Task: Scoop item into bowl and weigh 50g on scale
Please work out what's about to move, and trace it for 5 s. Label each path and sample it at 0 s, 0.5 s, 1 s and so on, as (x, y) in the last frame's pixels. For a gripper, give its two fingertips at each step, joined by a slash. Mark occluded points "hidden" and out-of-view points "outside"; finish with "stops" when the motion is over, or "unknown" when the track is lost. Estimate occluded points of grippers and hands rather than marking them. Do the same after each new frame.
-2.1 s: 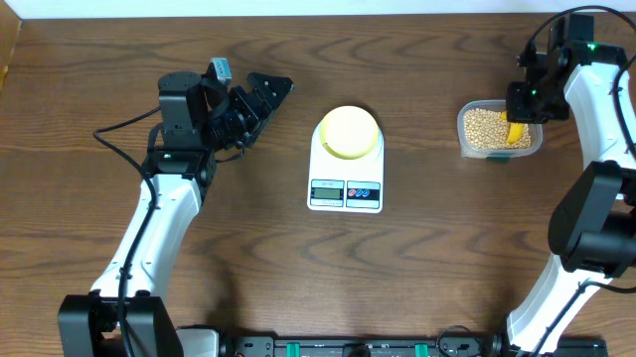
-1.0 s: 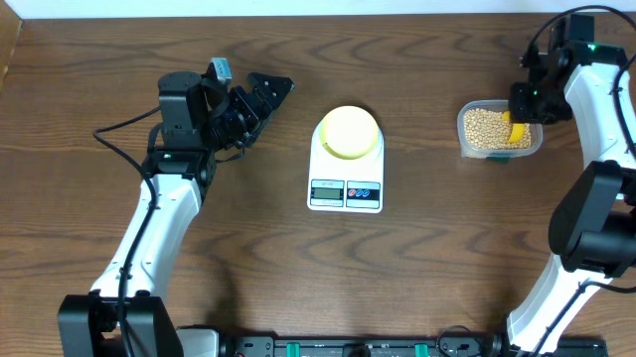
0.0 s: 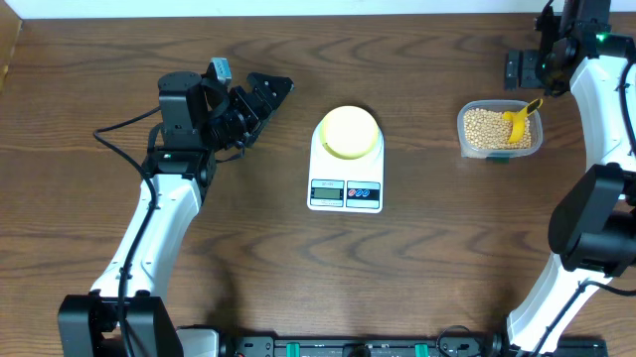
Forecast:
robot's left gripper: (269, 109)/(289, 82) (269, 109)/(289, 82) (269, 109)/(289, 82) (270, 122)/(290, 93) (286, 132)/(316, 113) (308, 139)/(348, 129) (335, 148)/(376, 144) (361, 162)/(404, 164) (358, 177)/(400, 170) (356, 193)/(393, 173) (355, 198)/(390, 175)

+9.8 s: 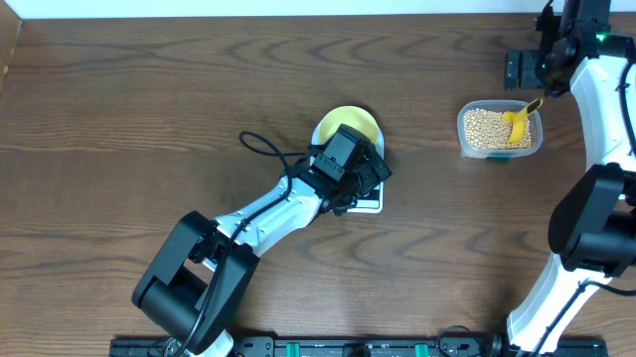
robot's left gripper: (353, 194)/(387, 168) (353, 193)/(385, 166) (351, 191)/(382, 161) (351, 190)/(382, 160) (344, 184)/(380, 159) (311, 186)/(346, 159) (306, 179)/(342, 152) (293, 182)/(338, 169) (284, 198)/(330, 197) (265, 190)/(311, 186) (232, 200)/(276, 185)

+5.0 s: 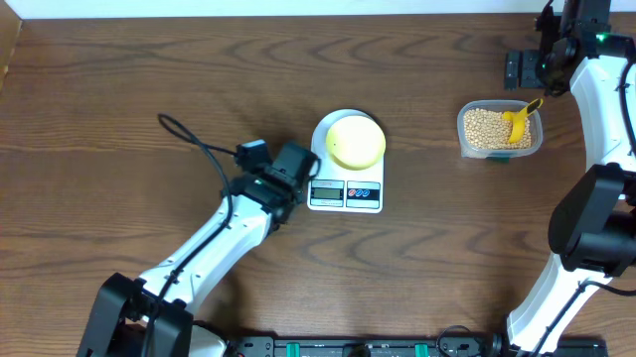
robot's left gripper: (232, 200)/(276, 185) (211, 210)/(252, 189) (213, 205)/(254, 184) (214, 202)/(255, 181) (249, 178)/(284, 162) (307, 146)/(312, 144) (347, 178)/(348, 177) (363, 190)/(365, 190) (361, 171)/(363, 171) (354, 165)/(356, 165) (276, 171)/(280, 170)

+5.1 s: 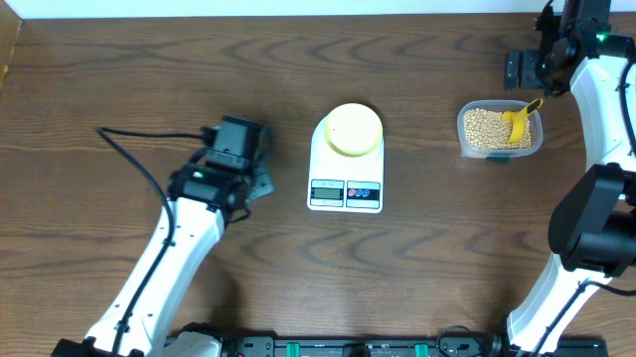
robot's left gripper: (238, 182)/(259, 174) (192, 192)/(238, 171) stops

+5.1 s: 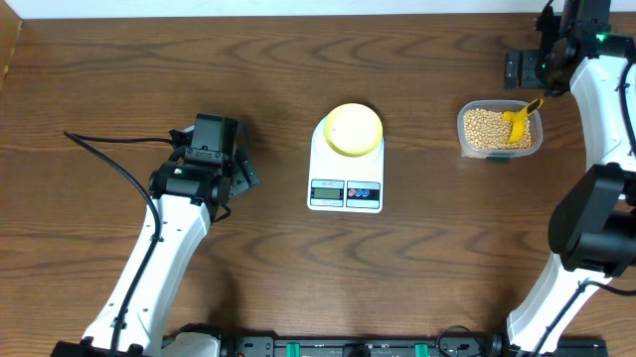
robot's left gripper: (192, 192)/(238, 171) (207, 165)/(251, 145) (289, 187)/(331, 186) (316, 194)/(354, 196) (332, 176)/(368, 189) (337, 183)/(363, 214) (335, 182)/(360, 209) (344, 200)/(363, 226) (342, 192)/(361, 224) (324, 169)/(349, 200) (305, 160)/(340, 184)

